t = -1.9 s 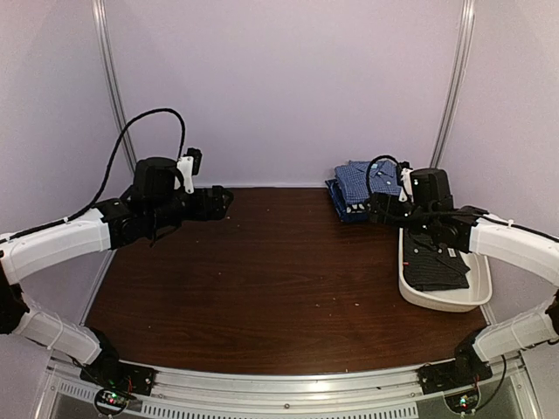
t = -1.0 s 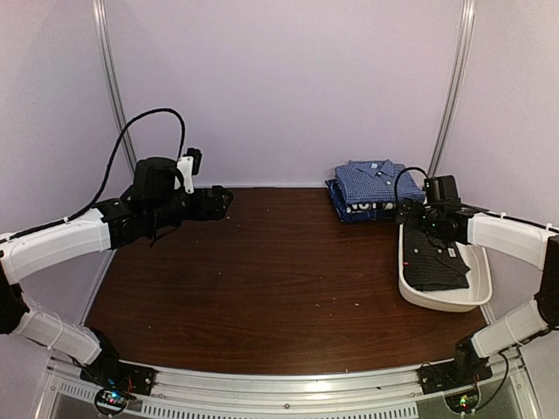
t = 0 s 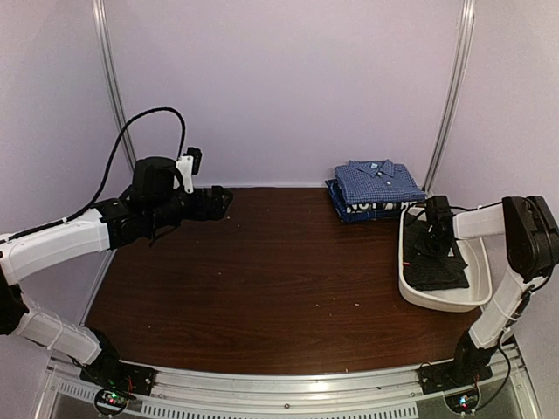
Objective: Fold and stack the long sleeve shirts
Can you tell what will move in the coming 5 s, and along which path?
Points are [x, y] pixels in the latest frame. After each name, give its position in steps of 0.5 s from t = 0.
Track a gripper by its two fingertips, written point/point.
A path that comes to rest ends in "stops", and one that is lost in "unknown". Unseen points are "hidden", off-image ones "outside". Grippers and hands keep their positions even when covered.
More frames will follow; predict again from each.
dark pinstriped long sleeve shirt: [431, 260] [436, 218] [418, 177] [349, 223] [324, 260] [322, 263] [322, 263] [324, 263] [319, 261] [311, 262] [286, 273]
left gripper: [232, 196]/[227, 201] [233, 192]/[226, 196] [233, 189]/[225, 191] [220, 187]/[210, 180] [219, 215]/[206, 201] [280, 252]/[271, 234] [305, 280]/[308, 257] [292, 279]/[295, 273] [275, 276]/[279, 272] [243, 263]/[246, 260] [210, 231]/[212, 228]
right gripper: [423, 250]/[425, 245] [427, 202]/[429, 198] [411, 150]/[413, 146] [295, 196]/[297, 192] [270, 211]/[275, 199] [327, 234]/[329, 221] [345, 247]/[343, 233] [348, 259]/[346, 252] [345, 255]/[344, 250] [345, 254]/[343, 250] [332, 273]/[330, 269]

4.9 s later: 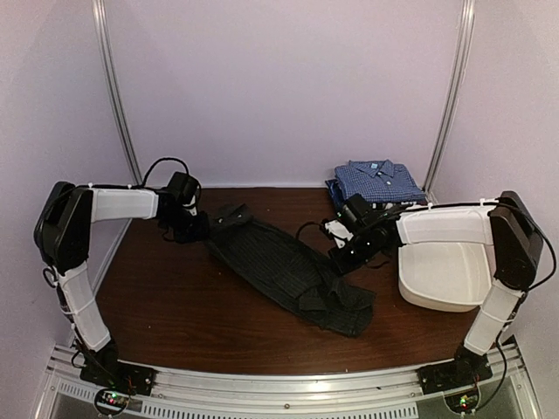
dark pinstriped long sleeve shirt: [289, 271] [265, 280] [261, 283] [261, 283] [261, 283] [261, 283] [261, 283] [260, 281] [261, 271] [261, 261] [261, 251]
left gripper: [208, 235]/[210, 231] [225, 207]/[226, 203] [223, 203]/[218, 188] [216, 230]/[207, 214] [214, 271]/[205, 254] [220, 295]/[216, 284] [220, 296]/[220, 291] [209, 264]/[209, 259] [178, 222]/[178, 218] [145, 180]/[145, 176] [112, 137]/[111, 134]
right gripper: [335, 271]/[333, 267] [309, 285]/[308, 280] [310, 290]/[307, 275] [270, 279]/[268, 264] [248, 292]/[242, 279] [250, 295]/[246, 289] [258, 290]/[255, 285] [262, 266]/[261, 262] [295, 224]/[294, 219] [333, 179]/[332, 175] [370, 135]/[370, 130]

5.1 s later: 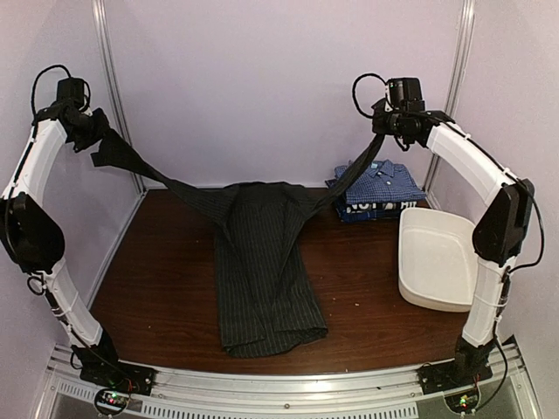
left gripper: [107, 131]/[107, 127] [126, 138]/[125, 135] [165, 204]/[164, 199] [177, 219]/[172, 206] [210, 217]/[202, 202] [237, 231]/[233, 218] [237, 233]/[235, 223] [237, 235]/[237, 229] [235, 235]/[236, 231] [210, 226]/[211, 222] [178, 242]/[178, 237]
right gripper: [376, 128]/[376, 124] [361, 137]/[361, 133] [309, 206]/[307, 200] [322, 237]/[319, 227] [298, 239]/[300, 223] [284, 253]/[289, 237] [280, 261]/[284, 249] [280, 268]/[281, 261] [286, 270]/[286, 264] [316, 253]/[316, 248] [333, 264]/[332, 259]

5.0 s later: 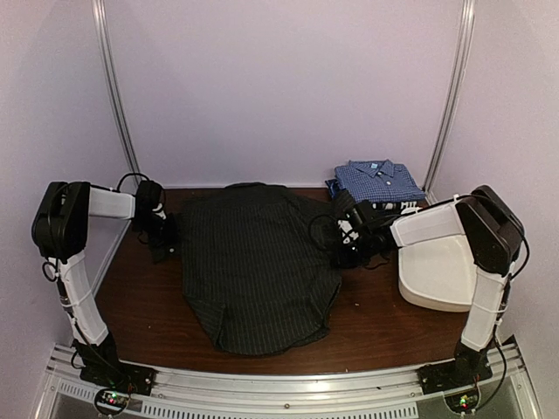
dark pinstriped long sleeve shirt: [260, 260] [265, 264] [265, 264] [264, 265] [263, 267] [262, 268] [262, 268] [263, 270] [263, 270] [260, 275] [259, 275]
left gripper: [177, 242]/[178, 237] [177, 237]/[176, 225] [229, 241]/[220, 227] [231, 294]/[230, 285] [206, 323]/[211, 315] [215, 294]/[221, 291] [218, 305]/[224, 301] [217, 304]/[223, 301] [208, 318]/[215, 315] [196, 302]/[201, 298] [158, 250]/[159, 228]
right gripper: [333, 264]/[332, 259] [344, 264]/[343, 251] [309, 282]/[310, 269] [312, 292]/[313, 281] [319, 294]/[321, 284] [329, 314]/[330, 305] [347, 328]/[347, 321] [328, 295]/[330, 285] [305, 316]/[304, 310] [297, 325]/[296, 319] [282, 260]/[287, 248]

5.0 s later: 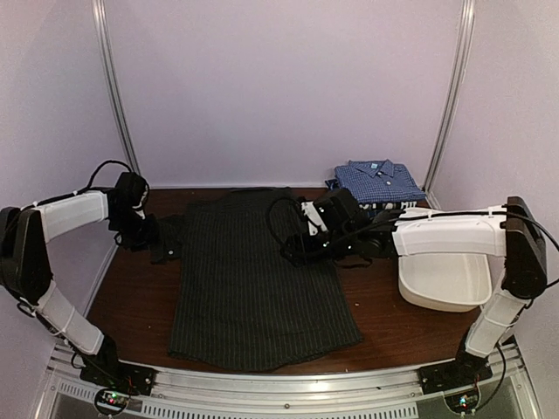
left gripper: [155, 245]/[155, 223] [162, 259]/[172, 244] [164, 241]/[170, 231] [165, 221]/[168, 215] [182, 210]/[183, 207] [216, 215]/[217, 211] [218, 220]/[219, 216] [218, 225]/[219, 221] [218, 228]/[219, 224] [219, 232]/[220, 228] [219, 236]/[219, 233]
right gripper: [281, 255]/[286, 242] [286, 234]/[293, 221] [281, 234]/[290, 221] [275, 233]/[286, 221] [264, 229]/[276, 218] [244, 224]/[260, 213] [242, 229]/[257, 217] [241, 233]/[254, 221] [238, 237]/[250, 226] [234, 240]/[245, 231] [235, 243]/[244, 235]

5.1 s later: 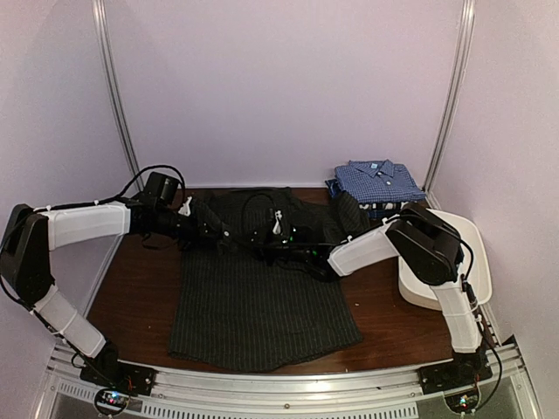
dark pinstriped long sleeve shirt: [264, 276] [264, 276] [266, 278] [266, 278] [266, 278] [266, 278] [271, 275] [279, 272] stops
left gripper: [218, 237]/[219, 234] [214, 243]/[211, 233] [198, 250]/[189, 235] [185, 301]/[179, 285] [176, 331]/[174, 317] [170, 343]/[173, 333] [188, 333]/[191, 328] [219, 315]/[222, 311] [240, 317]/[243, 314] [243, 327]/[246, 323] [241, 333]/[245, 330]
right gripper: [236, 244]/[244, 236] [243, 234]/[245, 229] [264, 189]/[265, 185] [288, 179]/[288, 175] [299, 172]/[299, 168] [300, 167]/[300, 162] [311, 157]/[311, 152] [330, 139]/[330, 135] [340, 134]/[340, 130] [341, 138]/[341, 134] [341, 141]/[341, 137]

